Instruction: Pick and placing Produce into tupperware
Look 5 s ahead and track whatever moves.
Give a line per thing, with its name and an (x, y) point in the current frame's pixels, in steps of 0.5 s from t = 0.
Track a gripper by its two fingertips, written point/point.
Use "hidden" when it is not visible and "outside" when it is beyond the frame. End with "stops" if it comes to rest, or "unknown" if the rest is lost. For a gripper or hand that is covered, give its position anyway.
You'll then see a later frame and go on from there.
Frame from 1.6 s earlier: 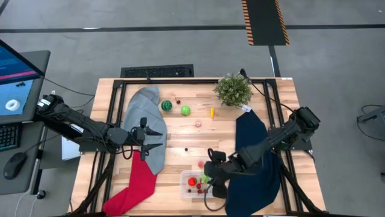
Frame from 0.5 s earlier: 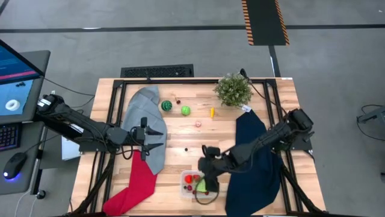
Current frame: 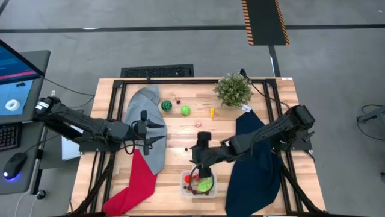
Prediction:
robot's left gripper: (165, 127)/(166, 136) (159, 120)/(159, 129) (146, 103)/(148, 111) (152, 99)/(155, 106) (155, 91)/(163, 95) (161, 95)/(170, 99) (162, 99)/(172, 102) (161, 101)/(171, 105) (162, 103)/(171, 105) (162, 106)/(172, 109) (161, 110)/(171, 114)
robot's right gripper: (190, 160)/(190, 148) (209, 140)/(209, 127) (244, 137)/(242, 124) (246, 140)/(244, 128) (242, 144)/(240, 134) (244, 148)/(241, 138) (245, 151)/(242, 141) stops

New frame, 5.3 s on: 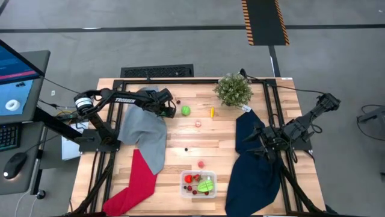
striped toy watermelon: (167, 105) (167, 105) hidden hidden hidden (190, 166) (190, 171) (191, 180) (192, 189) stops
robot's left gripper: (160, 111)/(170, 114) (161, 112)/(170, 115) (167, 112)/(175, 115) (178, 117)/(185, 121) (192, 139)/(197, 146) (193, 155)/(197, 164) (193, 174)/(195, 184) (196, 184)/(198, 195) (204, 185)/(203, 201) (207, 169)/(202, 187) (187, 137)/(185, 155)
robot's right gripper: (246, 151)/(242, 141) (246, 151)/(242, 141) (246, 151)/(242, 141) (246, 151)/(242, 141) (246, 151)/(242, 141) (245, 151)/(242, 141) (245, 151)/(241, 141) (244, 153)/(240, 143) (244, 153)/(240, 143) (245, 153)/(240, 143) (234, 146)/(233, 136)

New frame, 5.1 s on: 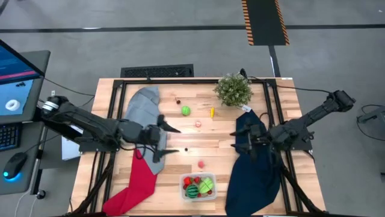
coral pink toy fruit: (201, 164) (201, 164) (201, 164) (201, 164) (201, 164) (201, 164) (201, 164) (201, 164) (200, 163) (198, 164) (197, 179)
robot's left gripper: (182, 132)/(180, 150) (167, 121)/(167, 137) (167, 125)/(166, 141) (163, 125)/(161, 142) (155, 124)/(154, 139) stops
robot's right gripper: (231, 145)/(230, 134) (213, 153)/(214, 143) (208, 163)/(209, 153) (205, 166)/(204, 156) (202, 169)/(202, 159) (202, 168)/(202, 159) (201, 170)/(201, 161) (201, 167)/(201, 163) (200, 165)/(200, 162) (198, 163)/(198, 160) (199, 177)/(199, 173)

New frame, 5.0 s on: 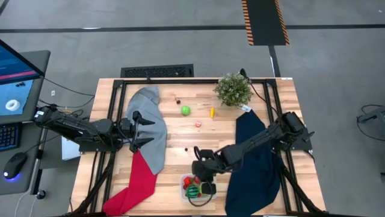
robot's left gripper: (155, 123)/(154, 138) (155, 124)/(154, 138) (157, 123)/(157, 136) (165, 129)/(166, 143) (179, 138)/(179, 152) (183, 139)/(182, 152) (183, 135)/(184, 148) (184, 137)/(185, 150) (185, 140)/(186, 152) stops
robot's right gripper: (199, 177)/(199, 173) (200, 184)/(200, 176) (194, 178)/(194, 166) (200, 168)/(200, 155) (207, 166)/(208, 153) (212, 175)/(212, 161) stops

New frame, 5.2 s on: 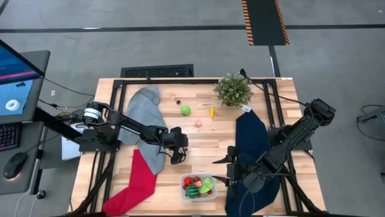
small dark berry: (186, 149) (186, 149) (186, 149) (186, 150) (188, 152) (192, 161) (192, 173) (192, 183) stops
robot's left gripper: (186, 144)/(186, 155) (187, 144)/(187, 154) (188, 146)/(188, 153) (187, 149)/(187, 152) (189, 149)/(189, 151) (194, 161)/(194, 162) (191, 179)/(191, 180) (193, 178)/(191, 184) (193, 176)/(191, 184) (190, 165)/(188, 174) (171, 138)/(171, 147)
robot's right gripper: (212, 176)/(213, 163) (212, 175)/(213, 162) (212, 175)/(213, 162) (212, 175)/(213, 162) (212, 176)/(213, 162) (212, 176)/(213, 163) (212, 176)/(213, 163) (212, 176)/(213, 163) (211, 174)/(212, 161) (201, 164)/(204, 152) (195, 138)/(200, 129)

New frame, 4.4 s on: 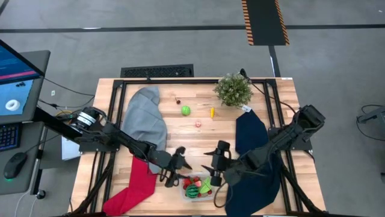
robot's left gripper: (193, 170)/(190, 179) (175, 142)/(174, 152) (164, 132)/(165, 141) (163, 130)/(164, 139) (163, 130)/(164, 139) (164, 131)/(164, 140) (164, 132)/(164, 141) stops
robot's right gripper: (202, 165)/(205, 154) (196, 144)/(201, 134) (194, 124)/(200, 116) (198, 118)/(204, 112) (197, 124)/(203, 119) (195, 127)/(201, 120) (197, 126)/(201, 122) (195, 129)/(197, 127) (189, 145)/(190, 142) (198, 167)/(199, 163) (201, 180)/(203, 176)

